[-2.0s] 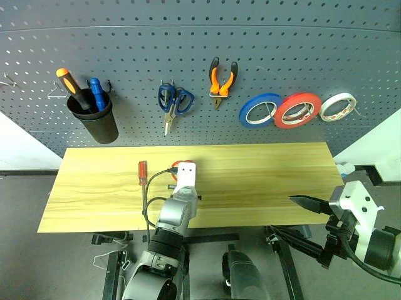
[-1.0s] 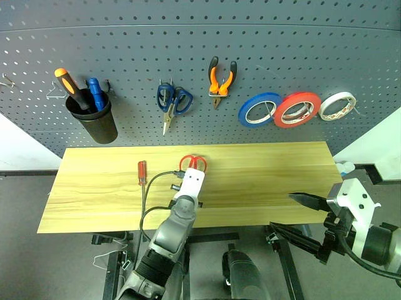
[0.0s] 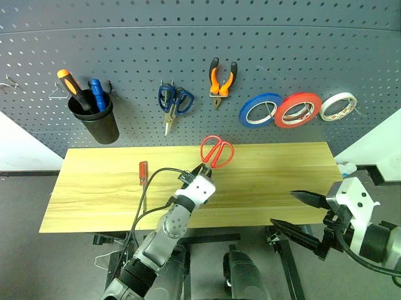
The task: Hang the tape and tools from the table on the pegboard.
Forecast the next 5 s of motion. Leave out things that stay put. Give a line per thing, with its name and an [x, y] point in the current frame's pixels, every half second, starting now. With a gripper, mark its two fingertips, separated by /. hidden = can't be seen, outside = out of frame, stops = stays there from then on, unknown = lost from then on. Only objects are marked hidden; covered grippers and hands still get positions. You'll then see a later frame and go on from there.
red-handled scissors: [213, 158] [212, 142] [193, 131] [174, 121] [169, 119] [166, 118] [166, 119] [170, 120] [176, 118] [181, 117] [174, 116]
left gripper: [202, 163]/[211, 166] [198, 149]/[208, 156] [181, 140]/[192, 145] [164, 131]/[176, 135] [158, 129]/[171, 132] [155, 128]/[169, 132] [156, 129]/[169, 132] [160, 129]/[172, 132] [166, 127]/[178, 130] [171, 126]/[183, 128] [168, 128]/[184, 131]
right gripper: [289, 192]/[270, 219] [289, 186]/[269, 212] [288, 183]/[268, 210] [287, 178]/[268, 206] [294, 159]/[276, 192] [303, 149]/[284, 183] [308, 144]/[289, 179] [309, 145]/[289, 179] [309, 148]/[288, 181] [308, 149]/[286, 182] [306, 150]/[285, 184]

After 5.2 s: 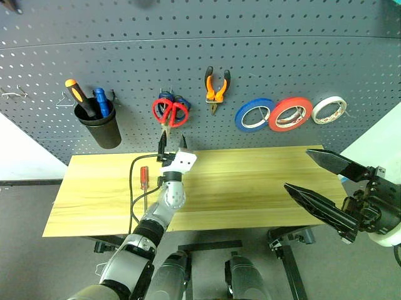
left gripper: [165, 130]/[183, 134] [146, 147]/[171, 153] [123, 165]/[152, 168] [128, 177]/[156, 177] [117, 177]/[146, 177] [128, 175]/[155, 176] [127, 178]/[152, 178] [132, 180]/[154, 180] [137, 181]/[152, 181] [143, 180]/[151, 180] [148, 185]/[155, 186]
right gripper: [306, 151]/[284, 184] [303, 154]/[282, 189] [297, 167]/[277, 203] [296, 168]/[277, 205] [296, 173]/[277, 209] [296, 175]/[277, 210] [298, 178]/[279, 211] [301, 177]/[282, 212] [301, 177]/[282, 211] [300, 175]/[282, 210] [301, 171]/[284, 205]

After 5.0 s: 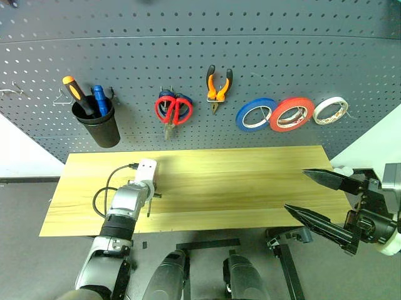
red-handled screwdriver: [152, 187] [158, 187] [169, 168] [181, 144] [194, 121] [160, 67] [132, 30] [111, 44] [91, 46] [85, 54] [80, 64]
left gripper: [148, 185]/[155, 186] [154, 185]/[161, 188] [164, 167]/[172, 171] [175, 146]/[185, 150] [186, 124]/[198, 129] [153, 71]/[169, 76] [125, 32]/[143, 37] [105, 48]/[122, 54] [85, 51]/[101, 56] [80, 60]/[97, 64] [75, 69]/[91, 72]
right gripper: [301, 171]/[284, 205] [303, 167]/[285, 201] [301, 167]/[283, 200] [299, 166]/[281, 199] [298, 166]/[280, 198] [298, 163]/[280, 194] [298, 161]/[281, 191] [296, 161]/[281, 192] [307, 134]/[291, 171] [317, 119]/[300, 157] [331, 97]/[316, 137]

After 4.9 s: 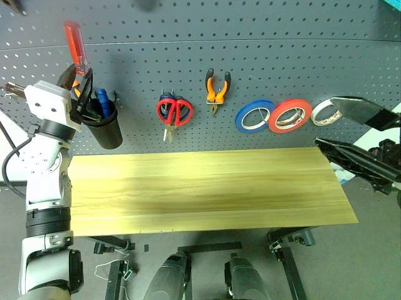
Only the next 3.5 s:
red-handled scissors: [173, 118] [171, 118] [170, 118] [172, 118] [171, 118] [173, 119] [171, 124] [173, 132]
red-handled screwdriver: [80, 59] [84, 84] [89, 99] [100, 119] [100, 118] [101, 119] [103, 124] [111, 131]
left gripper: [74, 64]/[91, 67] [79, 88]/[94, 91] [80, 96]/[97, 99] [78, 97]/[114, 106] [92, 80]/[128, 94] [122, 95]/[150, 117] [153, 136]/[171, 160] [156, 157]/[174, 177]
right gripper: [330, 99]/[315, 139] [339, 88]/[323, 129] [338, 90]/[321, 130] [333, 93]/[316, 133] [332, 95]/[314, 135] [324, 107]/[306, 145] [305, 143]/[285, 172] [282, 166]/[257, 184]

